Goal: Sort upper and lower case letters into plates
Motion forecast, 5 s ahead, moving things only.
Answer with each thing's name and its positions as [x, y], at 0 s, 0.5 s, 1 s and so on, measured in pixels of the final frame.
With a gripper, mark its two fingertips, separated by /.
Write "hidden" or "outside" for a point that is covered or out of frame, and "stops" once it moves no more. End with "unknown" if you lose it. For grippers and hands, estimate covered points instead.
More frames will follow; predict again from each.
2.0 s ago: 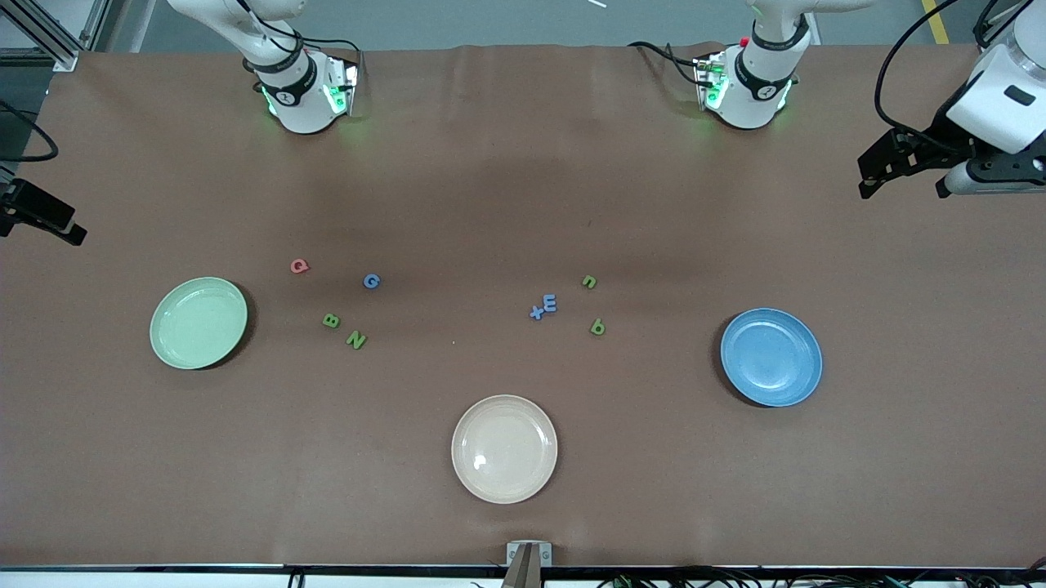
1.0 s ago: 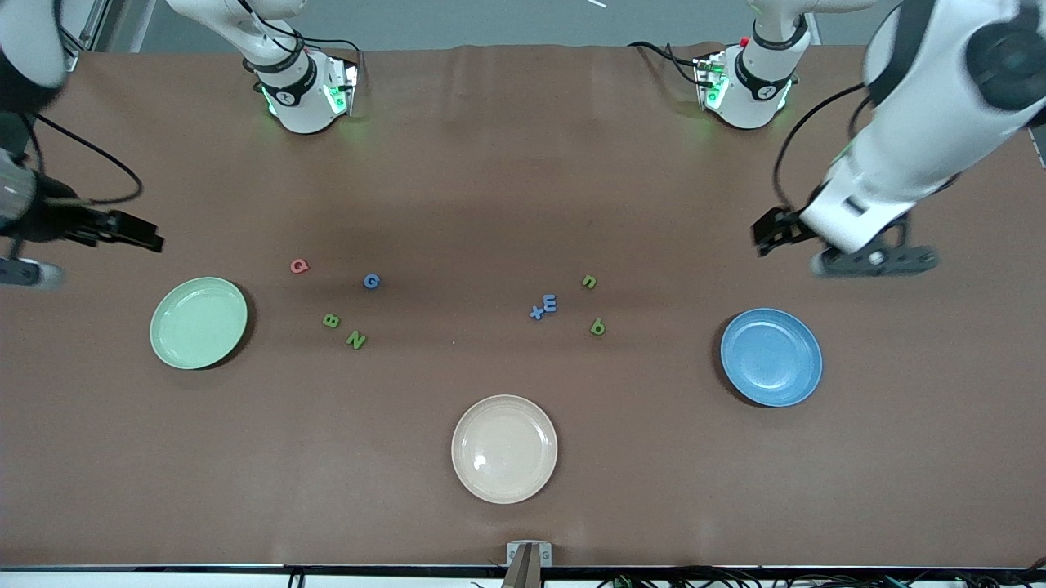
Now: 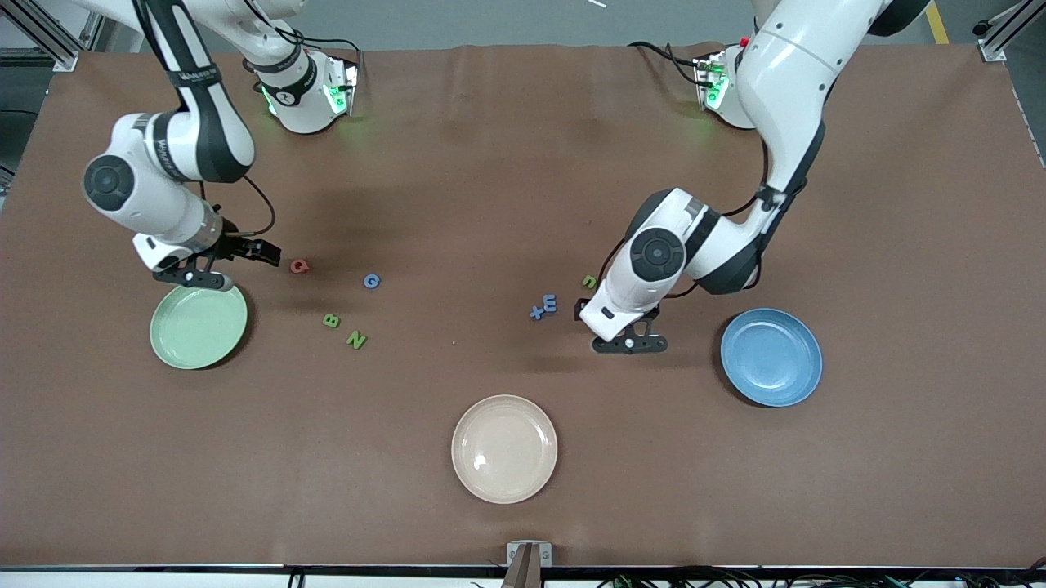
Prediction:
robot's left gripper: [588, 321]/[628, 320] [583, 331]/[613, 329] [586, 332]/[610, 330] [584, 329]/[606, 328] [592, 334]/[605, 333] [672, 352]/[687, 351] [755, 361]/[772, 358] [721, 360]/[765, 349] [616, 319]/[656, 302] [574, 298]/[604, 274] [580, 293]/[599, 267]
robot's right gripper: [234, 257]/[276, 262] [259, 267]/[299, 271] [273, 270]/[308, 274] [278, 266]/[310, 270] [286, 263]/[315, 267] [292, 266]/[309, 268] [258, 271]/[276, 273] [178, 289]/[197, 289] [201, 302]/[219, 301] [192, 308]/[232, 306] [253, 313]/[294, 318]

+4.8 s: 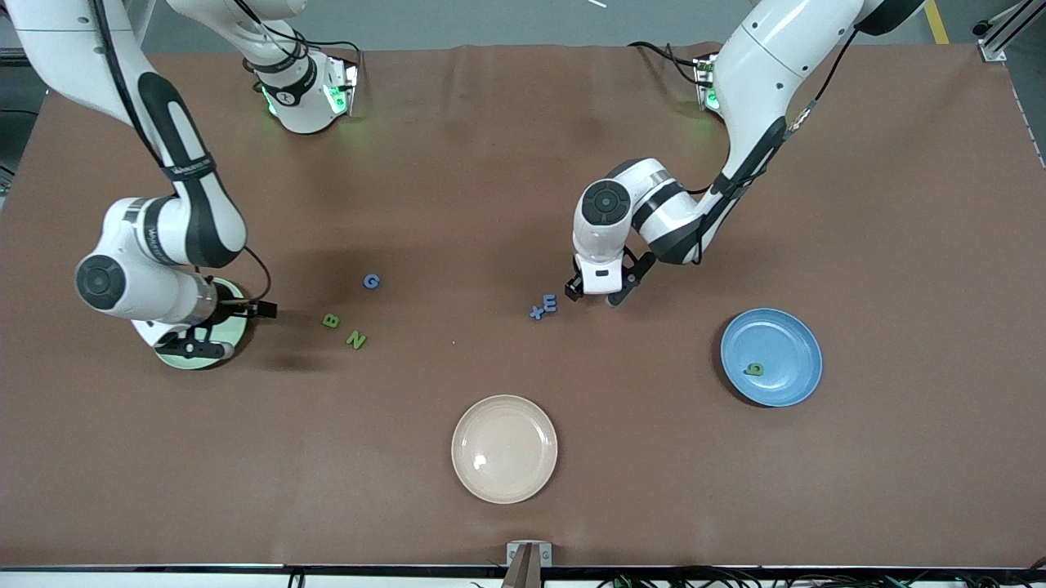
green letter B: [330, 320] [330, 320] hidden hidden hidden hidden hidden hidden hidden hidden [216, 320]
robot's left gripper: [578, 293]/[600, 267] [582, 290]/[597, 268] [586, 288]/[592, 278] [645, 334]/[653, 324] [733, 357]/[743, 349] [743, 357]/[770, 343] [652, 335]/[690, 316] [566, 303]/[598, 292] [537, 288]/[563, 282] [542, 295]/[565, 290] [538, 302]/[561, 297]
robot's right gripper: [231, 310]/[273, 313] [284, 319]/[323, 326] [311, 314]/[348, 324] [323, 317]/[344, 322] [324, 317]/[338, 320] [243, 313]/[259, 314] [191, 313]/[206, 311] [206, 320]/[225, 318] [208, 323]/[249, 321] [276, 315]/[313, 329] [322, 318]/[354, 340]

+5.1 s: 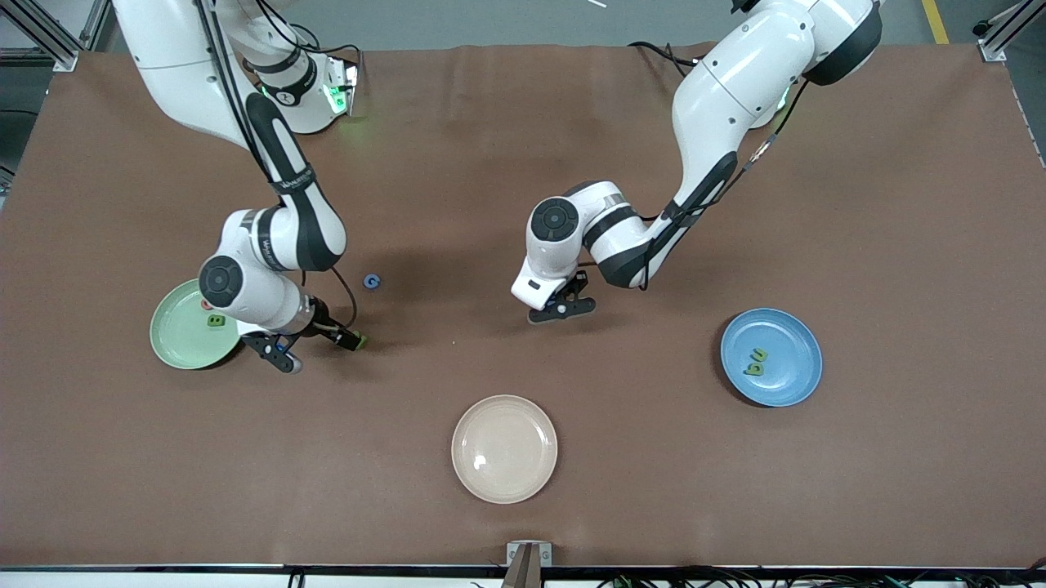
green letter N: [356, 340] hidden hidden hidden hidden hidden hidden [190, 322] stops
robot's left gripper: [539, 302]/[560, 297] [552, 315]/[564, 312] [626, 361]/[638, 357] [726, 368]/[738, 363] [741, 360]/[764, 352] [672, 348]/[713, 330] [560, 316]/[596, 295] [534, 324]/[556, 294] [528, 328]/[544, 302] [532, 322]/[539, 311] [564, 354]/[571, 344]
robot's right gripper: [326, 319]/[357, 341] [345, 324]/[372, 345] [353, 335]/[365, 344] [331, 334]/[342, 342] [219, 322]/[233, 326] [193, 314]/[207, 315] [178, 316]/[192, 316] [178, 317]/[212, 315] [225, 295]/[265, 293] [294, 280]/[335, 283] [335, 273]/[375, 278]

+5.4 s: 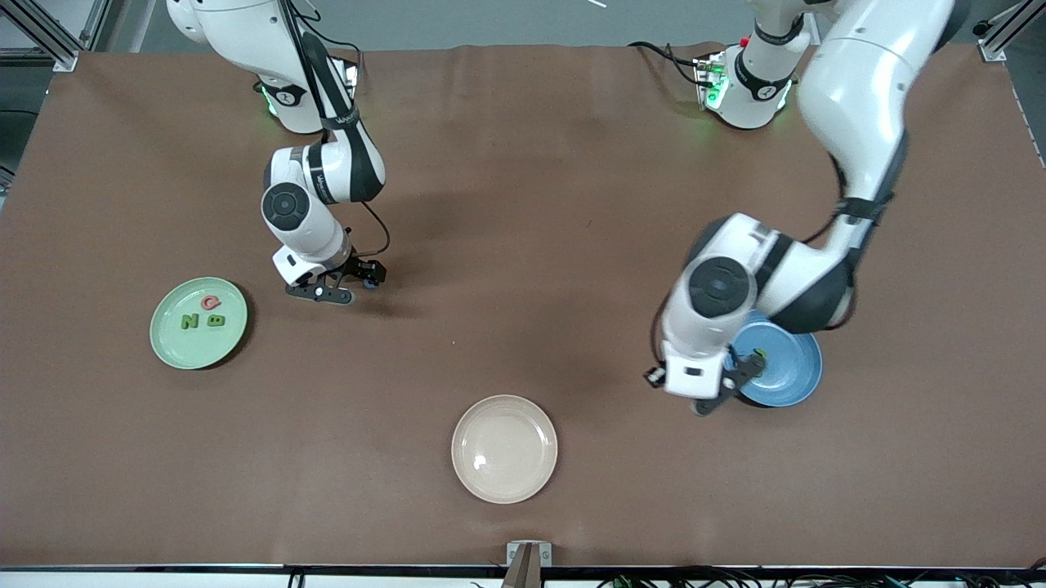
blue letter G: [371, 281] [371, 281] [370, 282] [363, 285] [308, 291] [216, 300] [201, 315] [205, 326] stops
robot's left gripper: [665, 377]/[676, 368] [764, 371]/[777, 366] [774, 373]/[806, 362] [801, 360]/[858, 345] [823, 323]/[889, 312] [833, 295]/[901, 287] [873, 238]/[946, 234] [880, 211]/[952, 207] stops
robot's right gripper: [338, 275]/[377, 281] [352, 272]/[382, 278] [360, 276]/[382, 280] [364, 278]/[378, 281] [298, 287]/[313, 288] [213, 295]/[228, 293] [197, 313]/[212, 311] [195, 325]/[212, 322] [179, 336]/[220, 329] [180, 328]/[224, 329] [168, 299]/[215, 302]

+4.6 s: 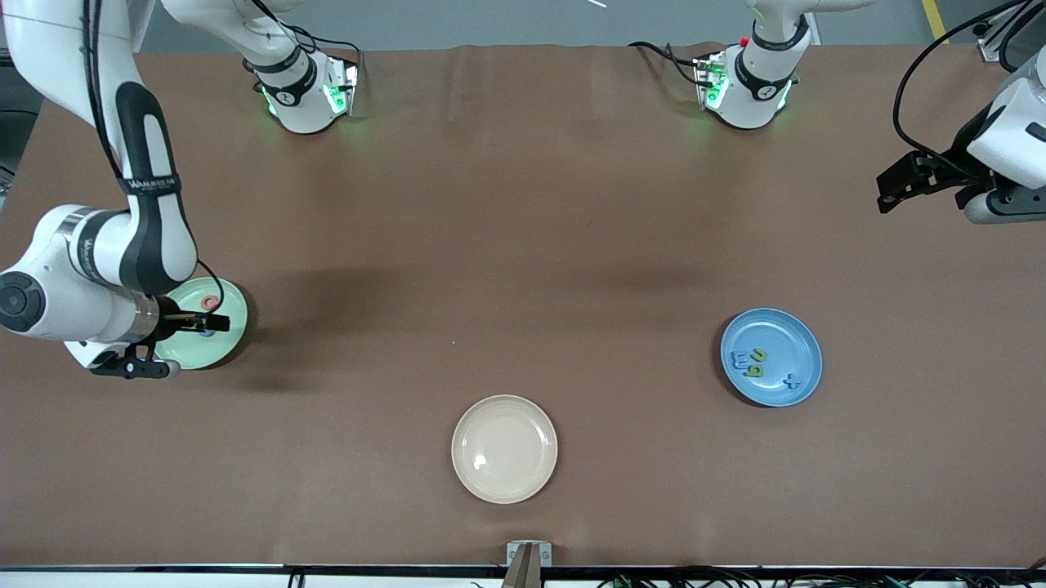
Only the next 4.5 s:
robot's right gripper: [181, 324]/[226, 326] [156, 287]/[205, 289] [61, 213]/[125, 214] [9, 189]/[78, 192] [20, 203]/[87, 207] [12, 197]/[80, 201] [8, 198]/[77, 201] outside/[67, 199] stops

